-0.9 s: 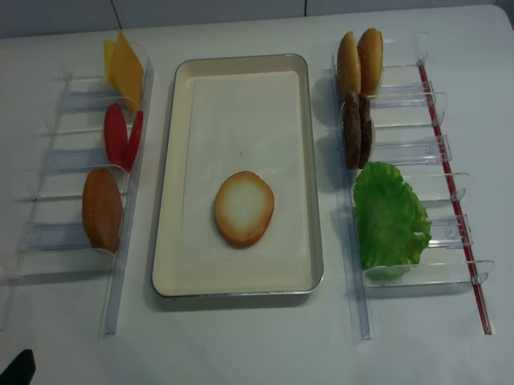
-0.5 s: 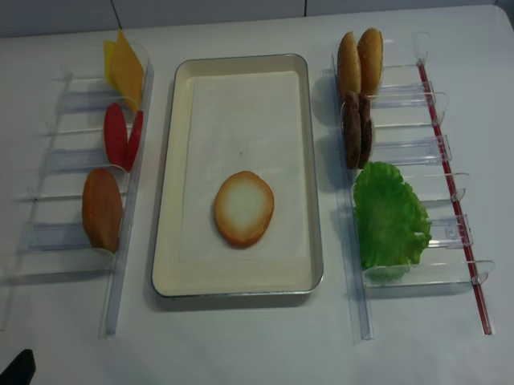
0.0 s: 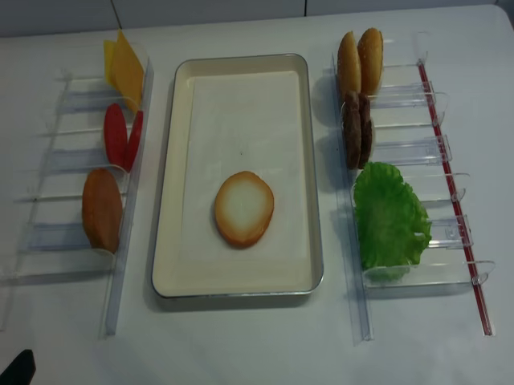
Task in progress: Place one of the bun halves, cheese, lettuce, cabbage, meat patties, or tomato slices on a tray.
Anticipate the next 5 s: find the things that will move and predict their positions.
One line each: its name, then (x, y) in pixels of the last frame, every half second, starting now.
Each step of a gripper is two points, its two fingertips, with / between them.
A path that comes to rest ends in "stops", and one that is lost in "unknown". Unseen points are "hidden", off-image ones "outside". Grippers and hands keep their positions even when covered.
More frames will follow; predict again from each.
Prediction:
green lettuce leaf: (385, 216) (385, 216) (385, 216) (385, 216) (381, 215) (374, 203) (326, 186) (266, 188) (221, 196) (225, 209) (232, 211)
right gripper: outside (443, 269)/(447, 278) (403, 237)/(408, 247) (376, 226)/(386, 234) (382, 220)/(387, 225) (380, 204)/(383, 209) (330, 190)/(333, 195) (264, 186)/(268, 190) (218, 187)/(222, 191) (234, 201)/(238, 204) (245, 205)/(249, 208)

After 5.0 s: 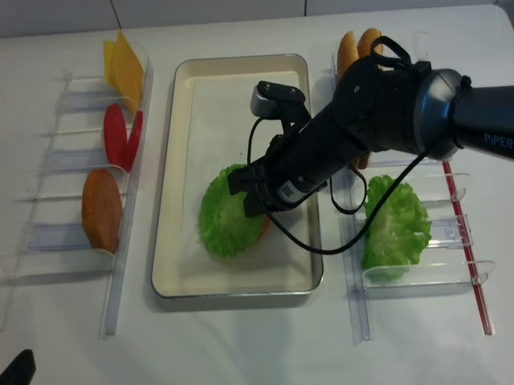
green lettuce leaf: (232, 211) (239, 202) (244, 203) stops
right gripper: (245, 205)/(249, 208) (253, 198)/(257, 201) (252, 197)/(265, 200) (258, 183)/(272, 186) (261, 184)/(283, 181) (286, 187)/(304, 178) (345, 133)/(362, 132) (438, 66)/(452, 77) outside outside outside

